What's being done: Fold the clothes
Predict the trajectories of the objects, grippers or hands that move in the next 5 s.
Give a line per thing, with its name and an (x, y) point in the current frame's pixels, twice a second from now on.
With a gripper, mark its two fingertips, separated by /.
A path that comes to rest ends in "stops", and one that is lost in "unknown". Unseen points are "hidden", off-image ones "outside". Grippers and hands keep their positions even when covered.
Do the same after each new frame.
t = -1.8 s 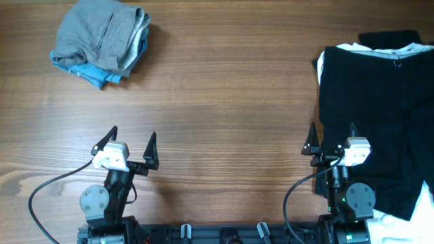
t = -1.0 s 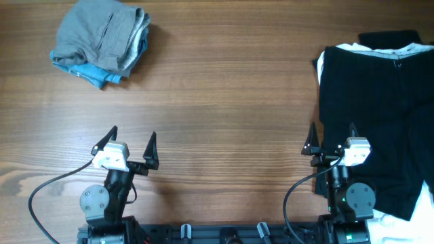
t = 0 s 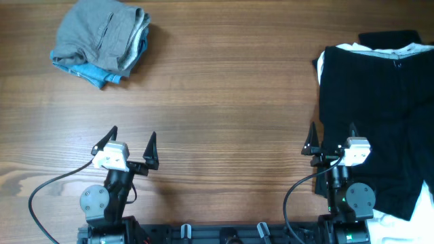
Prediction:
black shorts: (387, 129) (387, 129) (387, 129) (387, 129) (387, 129) (387, 129) (387, 129) (387, 129) (375, 128) (315, 125) (303, 124)
robot's left gripper: (118, 128)/(153, 133) (118, 130)/(153, 135) (107, 87)/(141, 80) (108, 86)/(141, 79) (108, 85)/(141, 78) (108, 84)/(141, 77) (108, 84)/(141, 77) (108, 84)/(141, 77) (103, 85)/(137, 77) (63, 78)/(103, 68) (235, 80)/(250, 94)
robot's right gripper: (313, 123)/(350, 124) (301, 127)/(338, 120) (300, 59)/(332, 59) (327, 77)/(343, 82) (316, 79)/(332, 79) (344, 65)/(350, 65) (324, 81)/(335, 82) (320, 82)/(332, 83) (338, 55)/(338, 55) (191, 97)/(214, 82) (344, 28)/(367, 45)

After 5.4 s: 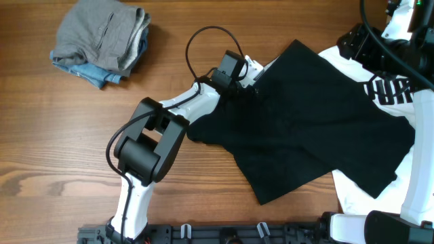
black shorts: (303, 124) (275, 119) (228, 111) (227, 111) (197, 97) (208, 85) (231, 75) (243, 78) (252, 85) stops
robot's left gripper: (248, 87)/(255, 93) (189, 77)/(189, 77) (188, 71)/(190, 71) (197, 75)/(197, 75) (153, 64)/(155, 62) (164, 64)/(175, 62) (145, 83)/(162, 78) (132, 90)/(153, 84) (133, 85)/(151, 81) (155, 122)/(165, 119) (159, 129)/(159, 129)
robot's right gripper: (338, 42)/(363, 56) (338, 43)/(363, 57) (324, 67)/(340, 76) (324, 66)/(341, 75) (288, 84)/(306, 92) (291, 58)/(291, 58) (315, 31)/(331, 43) (233, 152)/(253, 159) (297, 161)/(297, 162) (317, 157)/(317, 158) (321, 161)/(321, 161)

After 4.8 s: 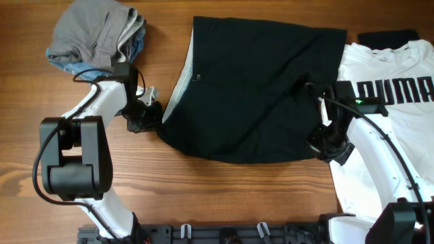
black shorts: (255, 89) (250, 85) (237, 85) (225, 85) (216, 94) (225, 94) (228, 94) (211, 99) (205, 103) (222, 106) (240, 108)
robot's left gripper: (162, 128)/(164, 128) (146, 119)/(147, 118) (149, 137)/(160, 131) (111, 115)/(111, 115) (93, 109)/(93, 109) (106, 99)/(112, 95) (130, 105)/(151, 96) (117, 105)/(117, 105) (215, 68)/(215, 68) (262, 101)/(263, 101) (226, 94)/(246, 92)
robot's right gripper: (318, 157)/(318, 157) (315, 160)/(316, 160) (314, 155)/(314, 155) (313, 138)/(314, 138) (321, 96)/(321, 96) (300, 54)/(300, 55) (290, 76)/(310, 83) (273, 84)/(291, 88) (269, 105)/(279, 108) (270, 104)/(280, 107) (278, 103)/(298, 107)

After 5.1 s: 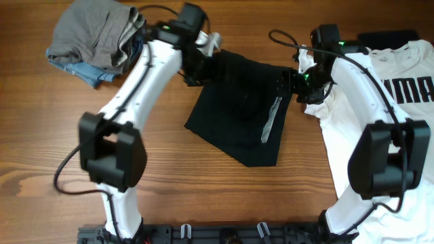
black shorts: (242, 108) (242, 108) (242, 106) (253, 111) (251, 106) (247, 100) (243, 95) (248, 94) (255, 95) (130, 6) (105, 19)
robot's left gripper: (215, 85)/(237, 82) (191, 78)/(216, 81) (180, 78)/(206, 83) (169, 74)/(198, 78) (190, 86)/(204, 87) (224, 145)/(224, 145) (182, 89)/(191, 84) (217, 111)/(237, 99) (246, 102)/(248, 101) outside (101, 23)/(102, 19)
robot's right gripper: (274, 95)/(297, 101) (260, 103)/(278, 111) (251, 82)/(252, 82) (277, 106)/(285, 111) (274, 117)/(274, 117) (268, 130)/(269, 130) (268, 105)/(271, 106) (267, 109)/(270, 110) (268, 115)/(271, 116) (267, 94)/(271, 95) (271, 100)/(275, 100)

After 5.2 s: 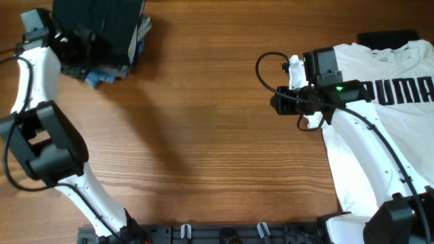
robot's left gripper: (92, 66)/(101, 38) (102, 43)/(128, 42) (72, 114)/(124, 121) (71, 114)/(124, 122) (72, 114)/(124, 122) (72, 114)/(124, 122) (72, 114)/(124, 122) (59, 88)/(115, 96) (115, 118)/(151, 122) (124, 129)/(158, 133) (124, 129)/(158, 132)
robot's right gripper: (272, 102)/(277, 102) (289, 75)/(296, 75) (311, 134)/(352, 122) (336, 109)/(383, 107) (316, 132)/(355, 131) (312, 124)/(347, 124) stops

